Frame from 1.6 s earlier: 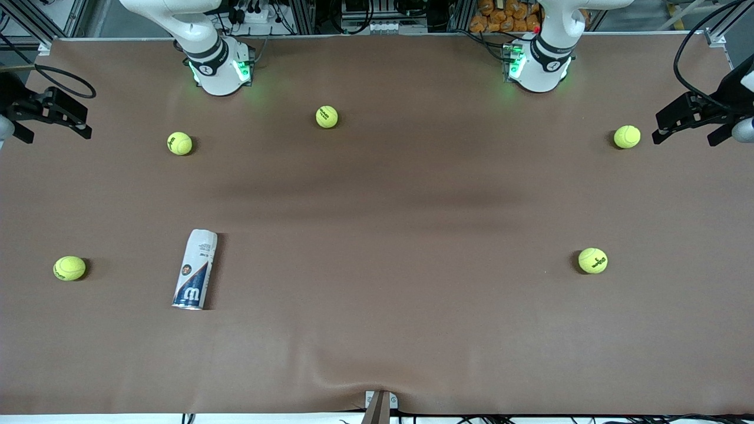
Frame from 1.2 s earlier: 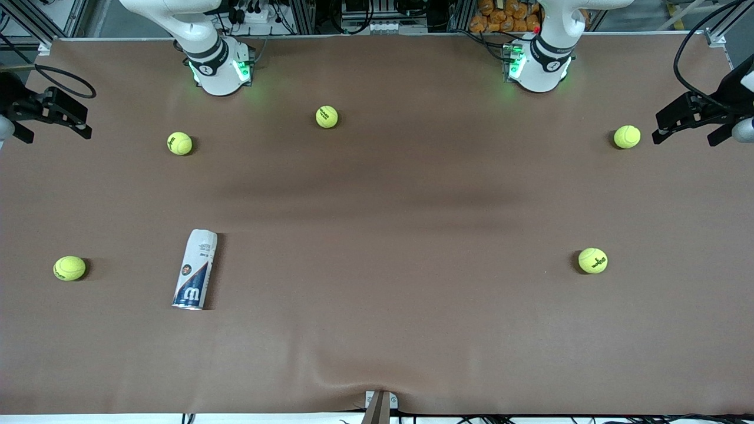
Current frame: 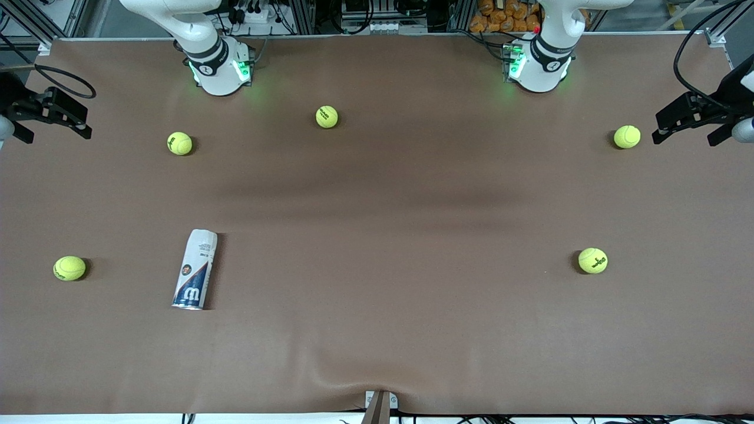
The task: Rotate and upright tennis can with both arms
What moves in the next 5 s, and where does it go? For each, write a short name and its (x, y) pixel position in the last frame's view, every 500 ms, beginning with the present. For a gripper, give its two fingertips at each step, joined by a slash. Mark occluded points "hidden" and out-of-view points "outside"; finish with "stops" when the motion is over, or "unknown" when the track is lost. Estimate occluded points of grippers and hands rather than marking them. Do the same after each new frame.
robot's right gripper: (34, 139)/(88, 134) (36, 141)/(89, 137) (77, 191)/(123, 187) (147, 230)/(182, 227) (168, 239)/(200, 236) (175, 243)/(206, 243) (177, 252)/(208, 252) (177, 255)/(208, 255) (179, 255)/(209, 255) (183, 255)/(208, 255) (189, 257)/(212, 256)

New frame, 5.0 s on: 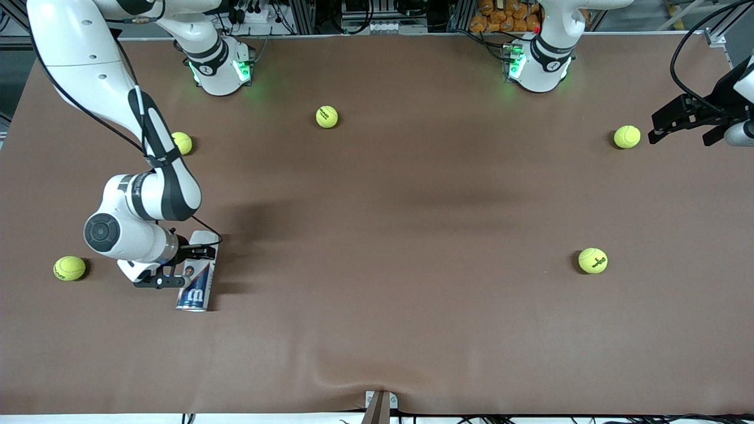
white and blue tennis can: (198, 271) (244, 269) (314, 250) (363, 227) (392, 209) (397, 211) (398, 214) stops
robot's left gripper: (652, 140)/(703, 141) (652, 140)/(703, 141) (652, 140)/(702, 141) (650, 141)/(701, 142) (641, 149)/(689, 150) (613, 159)/(656, 162) (569, 175)/(603, 179) (540, 184)/(568, 187) (519, 201)/(541, 204) (491, 220)/(506, 223) (456, 222)/(471, 224)
robot's right gripper: (188, 257)/(210, 256) (218, 258)/(243, 252) (293, 241)/(313, 227) (353, 212)/(362, 196) (377, 218)/(378, 200) (384, 221)/(383, 204) (387, 224)/(386, 201) (350, 216)/(361, 189) (183, 216)/(227, 188) (43, 203)/(96, 194) (46, 172)/(89, 168)

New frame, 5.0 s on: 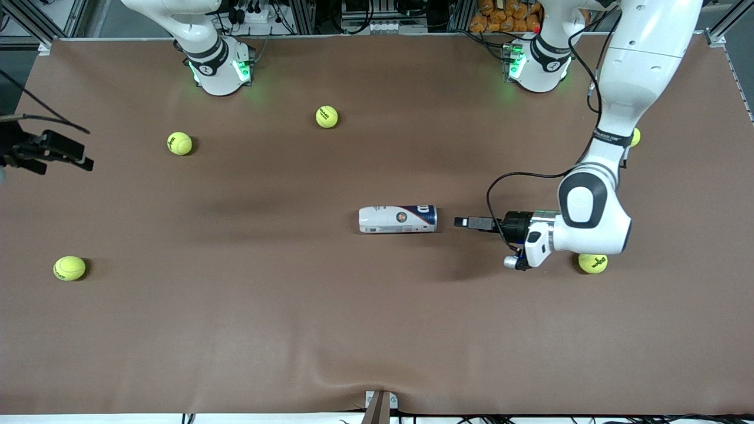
white and blue tennis can: (398, 219) (398, 219) (398, 219) (398, 219) (398, 219) (397, 220) (395, 221) (387, 218) (384, 210) (382, 200) (380, 191)
robot's left gripper: (455, 222)/(470, 224) (446, 223)/(460, 224) (439, 224)/(452, 224) (431, 219)/(444, 219) (429, 220)/(438, 220) (427, 220)/(432, 221) (425, 223)/(425, 223) (408, 221)/(408, 221) (401, 214)/(403, 214) (382, 199)/(384, 198) (378, 188)/(380, 187)
robot's right gripper: (47, 170)/(90, 167) (57, 164)/(102, 162) (55, 161)/(100, 158) (55, 161)/(100, 158) (55, 161)/(100, 158) (55, 161)/(100, 158) (55, 161)/(100, 158) (55, 161)/(100, 158) (55, 154)/(101, 152) (44, 154)/(95, 152) (24, 143)/(78, 141)

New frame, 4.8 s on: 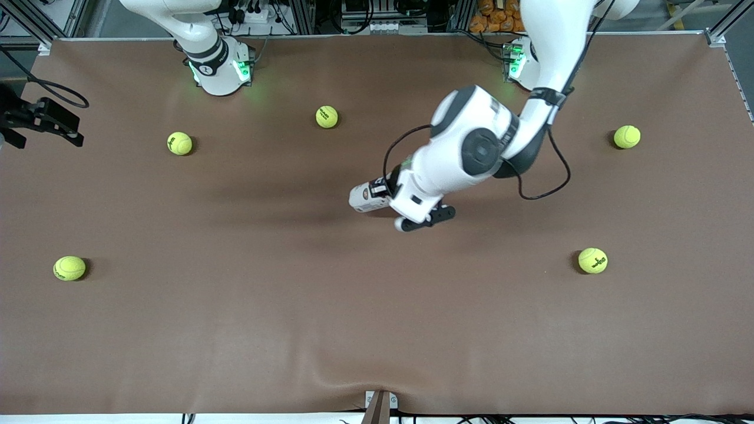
robot's left gripper: (379, 192)/(381, 191) (374, 181)/(376, 180) (373, 181)/(375, 180) (370, 181)/(373, 180) (366, 183)/(377, 179) (358, 183)/(380, 177) (349, 180)/(385, 171) (377, 197)/(416, 187) (414, 215)/(454, 206) (447, 231)/(486, 221) (512, 236)/(553, 227)

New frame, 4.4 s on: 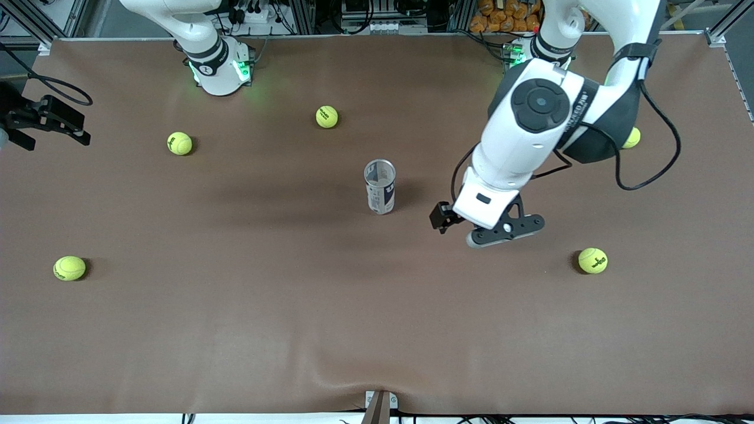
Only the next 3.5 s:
robot's left gripper: (442, 230)/(482, 220) (504, 236)/(544, 227) (546, 221)/(589, 213) (572, 155)/(622, 150) (621, 135)/(671, 132) (647, 137)/(698, 137) (655, 138)/(705, 137) (655, 139)/(705, 137)

